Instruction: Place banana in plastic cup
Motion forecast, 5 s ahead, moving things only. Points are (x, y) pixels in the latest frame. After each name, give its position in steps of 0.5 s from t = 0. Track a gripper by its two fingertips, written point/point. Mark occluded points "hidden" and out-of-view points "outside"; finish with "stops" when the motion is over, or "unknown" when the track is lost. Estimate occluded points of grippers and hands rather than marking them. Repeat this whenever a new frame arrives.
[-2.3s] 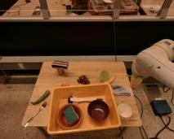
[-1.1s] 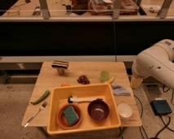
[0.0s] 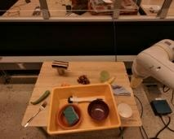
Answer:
robot's right gripper: (132, 83)/(134, 61) (132, 83)/(134, 61) (132, 83)/(134, 61) (132, 83)/(133, 61) (128, 76)/(124, 56) (126, 71)/(116, 55) (129, 73)/(119, 57) (127, 75)/(116, 61) (127, 76)/(116, 62) (126, 79)/(114, 67) (124, 82)/(115, 72)

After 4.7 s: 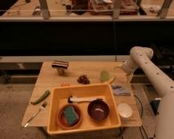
robot's right gripper: (126, 81)/(114, 69) (123, 82)/(115, 74) (122, 82)/(114, 74) (120, 81)/(112, 73) (119, 80)/(111, 72) (118, 80)/(110, 72) (117, 81)/(109, 74) (115, 83)/(107, 76) (115, 84)/(107, 77) (114, 83)/(110, 79) (115, 83)/(111, 79)

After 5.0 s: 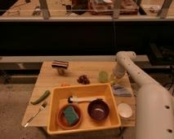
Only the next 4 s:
yellow banana: (112, 82) (113, 79) (114, 76) (113, 74) (109, 72) (105, 72) (104, 72) (103, 73) (104, 74)
robot's right gripper: (115, 83)/(111, 79) (116, 78)/(114, 75) (117, 72)/(116, 71) (117, 70)/(116, 69) (112, 69)/(111, 68) (108, 69)/(107, 68) (107, 70)/(105, 68) (109, 75)/(101, 65) (111, 75)/(102, 64)

